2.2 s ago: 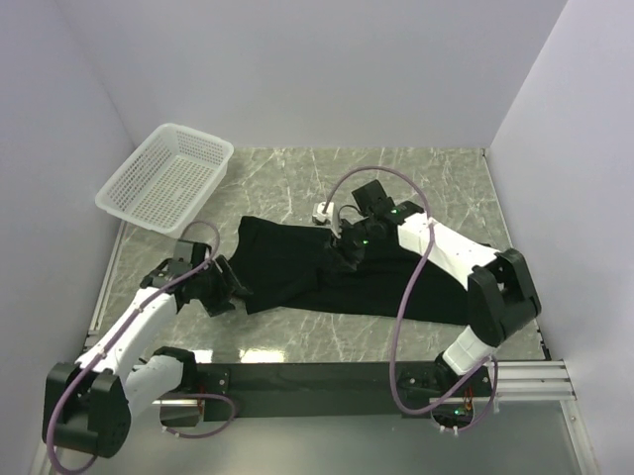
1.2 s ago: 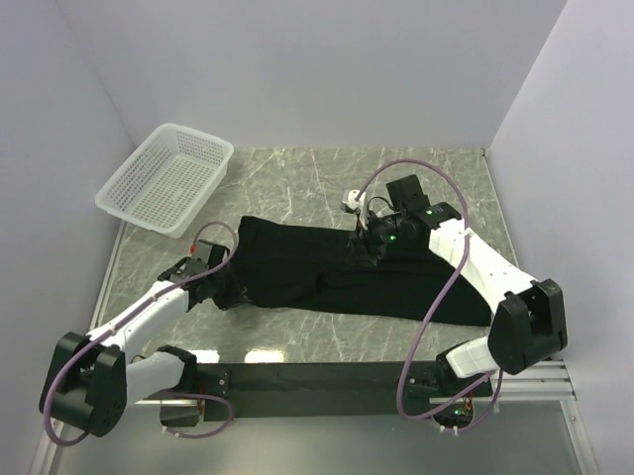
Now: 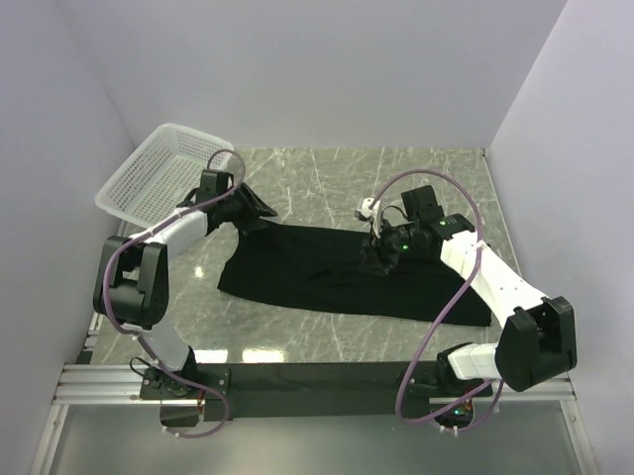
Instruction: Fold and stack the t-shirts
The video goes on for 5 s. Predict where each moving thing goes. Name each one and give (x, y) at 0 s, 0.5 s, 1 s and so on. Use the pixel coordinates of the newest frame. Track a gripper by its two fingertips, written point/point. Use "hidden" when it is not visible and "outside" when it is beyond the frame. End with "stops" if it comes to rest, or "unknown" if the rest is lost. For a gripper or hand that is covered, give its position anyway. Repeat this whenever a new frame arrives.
robot's left gripper: (268, 224)/(276, 213) (234, 217)/(252, 205) (214, 266)/(231, 249) (212, 268)/(229, 251) (211, 269)/(229, 252) (211, 271)/(229, 254) (212, 274)/(230, 257) (217, 273)/(234, 258) (220, 274)/(237, 259) stops
robot's right gripper: (358, 269)/(362, 254) (326, 274)/(331, 261) (301, 280)/(305, 264) (302, 283)/(306, 269) (305, 270)/(307, 264) (314, 256)/(314, 256) (329, 234)/(329, 234) (330, 229)/(331, 228) (292, 239)/(292, 239) (297, 233)/(297, 233) (326, 226)/(327, 224)

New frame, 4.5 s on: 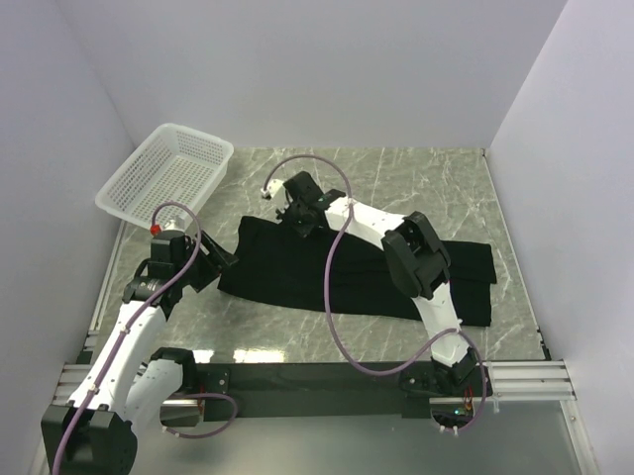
robot's left gripper: (219, 273)/(236, 258) (219, 279)/(236, 264) (221, 281)/(237, 270) (222, 276)/(237, 269) (229, 280)/(243, 275) (234, 285)/(246, 280) (237, 284)/(245, 281) (239, 284)/(246, 281) (243, 283)/(245, 282) (242, 283)/(242, 283) (232, 284)/(232, 284)
robot's right gripper: (297, 230)/(297, 230) (330, 229)/(332, 227) (393, 271)/(395, 268) (440, 304)/(445, 299) (469, 320)/(477, 316) (481, 309)/(495, 306) (479, 305)/(493, 302) (476, 307)/(486, 305) (474, 307)/(477, 307) (483, 300)/(483, 300) (492, 315)/(492, 315)

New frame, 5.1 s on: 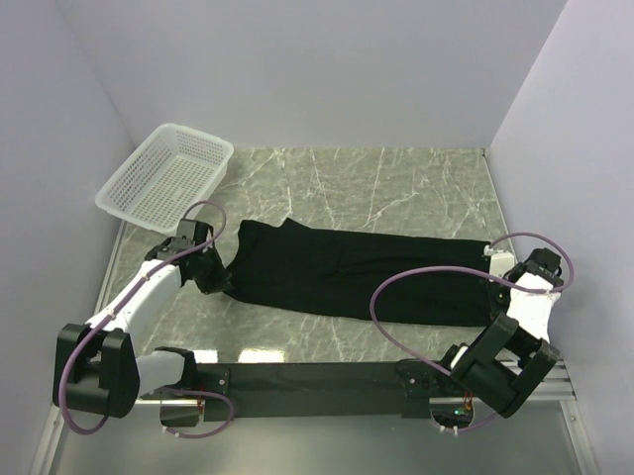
black t-shirt: (358, 274) (357, 280) (357, 284) (357, 285) (357, 285) (357, 285) (357, 285) (356, 278) (354, 262) (353, 246) (345, 234)
robot's left gripper: (232, 286)/(232, 286) (226, 300)/(226, 300) (227, 316)/(227, 316) (210, 318)/(227, 308) (230, 263)/(243, 255) (235, 244)/(244, 240) (243, 241)/(243, 241) (245, 220)/(245, 220) (265, 177)/(265, 177) (276, 151)/(291, 146) (265, 120)/(289, 115)
robot's right gripper: (490, 318)/(490, 318) (497, 320)/(497, 320) (496, 326)/(496, 326) (498, 318)/(508, 316) (473, 289)/(485, 286) (463, 253)/(473, 252) (458, 247)/(467, 246) (462, 236)/(472, 236) (459, 240)/(469, 239) (457, 242)/(467, 242) (448, 242)/(458, 239)

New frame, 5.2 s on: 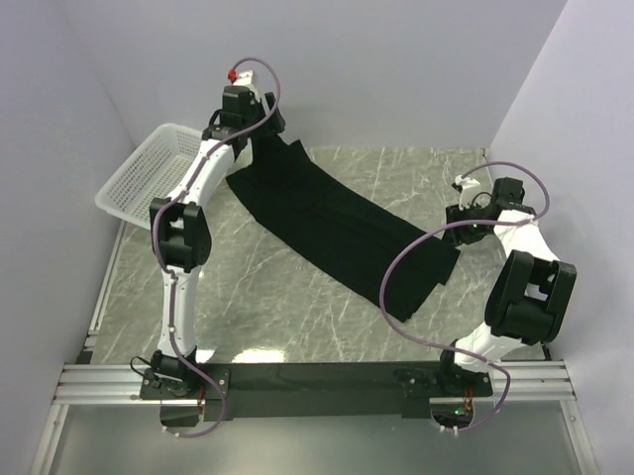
black t-shirt: (341, 229) (341, 229) (341, 229) (341, 229) (355, 238) (378, 256) (383, 260) (376, 255) (367, 249) (357, 242) (355, 240)
robot's left gripper: (261, 128)/(285, 123) (270, 151)/(293, 145) (234, 164)/(261, 159) (228, 246)/(254, 235) (228, 251)/(252, 239) (248, 238)/(270, 226) (280, 204)/(298, 194) (277, 201)/(290, 194) (282, 184)/(282, 184) (249, 166)/(261, 158) (280, 190)/(296, 184)
robot's right gripper: (443, 240)/(453, 237) (438, 238)/(449, 235) (440, 245)/(452, 242) (445, 248)/(450, 246) (458, 265)/(458, 265) (489, 307)/(489, 307) (487, 291)/(506, 290) (472, 265)/(490, 263) (468, 259)/(485, 257) (448, 254)/(464, 249) (433, 261)/(447, 254)

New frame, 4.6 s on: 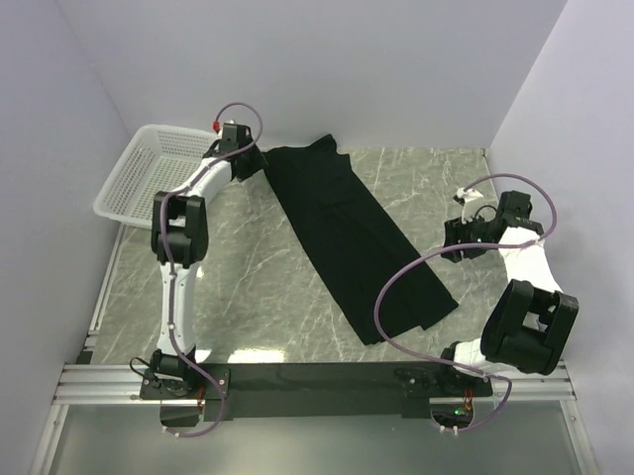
black t-shirt: (355, 240) (355, 240) (355, 240) (355, 240) (353, 243) (347, 246) (340, 250) (332, 253) stops
robot's left gripper: (253, 174)/(267, 165) (294, 231)/(309, 226) (321, 298)/(336, 291) (337, 313)/(350, 305) (349, 311)/(349, 311) (303, 320)/(303, 320) (268, 318)/(288, 313) (275, 311)/(298, 305) (255, 307)/(273, 293) (248, 312)/(266, 299) (246, 311)/(264, 297)
robot's right gripper: (441, 254)/(457, 248) (433, 262)/(447, 254) (432, 268)/(445, 260) (431, 264)/(445, 257) (432, 265)/(446, 257) (431, 268)/(446, 259) (426, 276)/(438, 265) (384, 303)/(386, 287) (322, 330)/(324, 313) (305, 345)/(317, 336) (309, 348)/(311, 347)

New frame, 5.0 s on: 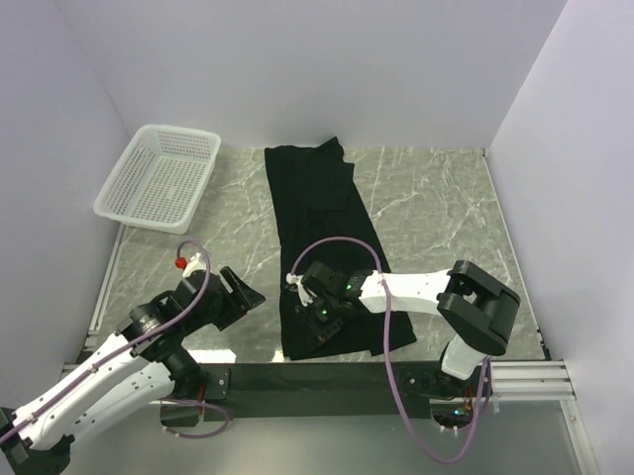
robot's left gripper: (246, 311)/(263, 297) (246, 313)/(263, 299) (247, 312)/(264, 299) (258, 313)/(276, 302) (273, 331)/(291, 322) (280, 346)/(298, 339) (285, 354)/(305, 347) (291, 353)/(307, 346) (308, 355)/(316, 352) (316, 349)/(317, 349) (319, 347)/(320, 347)
robot's right gripper: (310, 347)/(311, 347) (319, 345)/(319, 345) (334, 345)/(334, 345) (333, 347)/(343, 341) (359, 286)/(361, 273) (403, 329)/(395, 306) (403, 339)/(394, 317) (397, 337)/(389, 314) (397, 335)/(389, 312) (403, 349)/(392, 328) (399, 353)/(386, 335)

